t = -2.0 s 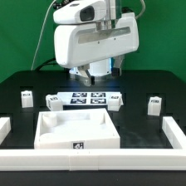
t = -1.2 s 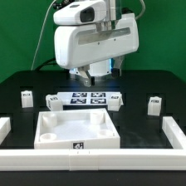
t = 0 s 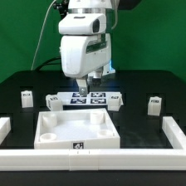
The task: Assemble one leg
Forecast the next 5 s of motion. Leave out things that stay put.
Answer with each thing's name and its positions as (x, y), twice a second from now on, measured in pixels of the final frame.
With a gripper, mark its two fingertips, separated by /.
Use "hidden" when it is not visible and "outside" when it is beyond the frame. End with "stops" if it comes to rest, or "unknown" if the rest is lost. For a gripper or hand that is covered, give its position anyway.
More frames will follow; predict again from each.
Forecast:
white square tabletop: (76, 130) (76, 130) (76, 130) (76, 130) (75, 131) (75, 131) (74, 131) (101, 133) (121, 134) (128, 134) (131, 134)
gripper: (85, 94)/(94, 87) (85, 111)/(83, 100) (82, 114)/(81, 103) (81, 121)/(79, 110) (80, 120)/(79, 112) (80, 116)/(80, 115) (80, 116)/(80, 115) (106, 118)/(106, 117) (127, 120)/(127, 119) (132, 120)/(132, 119) (134, 120)/(134, 118)

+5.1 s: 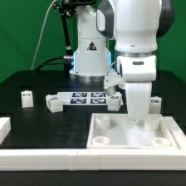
gripper: (134, 120)/(134, 118) (135, 125)/(132, 113) (135, 118)/(134, 107) (136, 106)/(136, 97) (128, 105)/(142, 97) (131, 101)/(156, 97) (138, 99)/(164, 98) (142, 100)/(167, 102) (137, 101)/(163, 103) (141, 99)/(166, 101) (143, 104)/(168, 106)

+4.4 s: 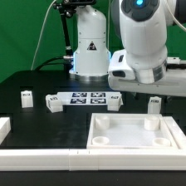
white table leg with tags: (155, 106) (155, 106) (156, 106) (156, 106) (156, 104) (155, 98) (158, 97) (158, 91) (160, 89) stops
gripper: (139, 99)/(164, 102) (143, 103)/(168, 105) (145, 105)/(170, 107) (152, 106)/(163, 107) (152, 106)/(163, 107) (151, 98)/(163, 98) (154, 100)/(166, 101) (152, 88)/(165, 87) (159, 88)/(172, 87) (156, 82)/(169, 80) (148, 84)/(162, 82)

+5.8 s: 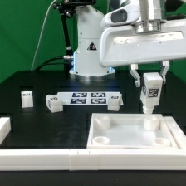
white table leg with tags: (151, 93) (154, 98) (156, 103) (159, 109) (163, 116) (164, 121) (164, 124) stops
gripper: (143, 86)/(157, 84) (150, 90)/(164, 89) (151, 97)/(166, 95) (151, 101)/(166, 99) (155, 108)/(171, 106) (155, 115)/(170, 113) (155, 117)/(172, 116) (147, 118)/(179, 115) (146, 116)/(180, 113) (147, 109)/(181, 106) (146, 111)/(179, 106)

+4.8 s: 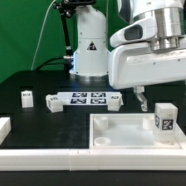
gripper: (151, 109)/(184, 104) (144, 112)/(178, 106) (145, 114)/(179, 109) (152, 113)/(172, 110) (155, 113)/(170, 111) (159, 111)/(175, 113) (160, 110)/(177, 113) (151, 110)/outside (150, 114)/(183, 110) (157, 113)/(175, 110) (156, 113)/(171, 111)

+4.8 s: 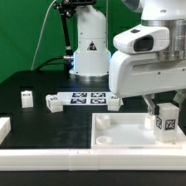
gripper: (157, 113)/(172, 111) (155, 112)/(172, 112) (161, 112)/(176, 114) (161, 111)/(180, 116) (153, 113)/outside (145, 120)/(178, 116) (149, 120)/(172, 115) (154, 119)/(168, 117) (157, 118)/(173, 119) (161, 117)/(174, 120) (161, 116)/(176, 122)

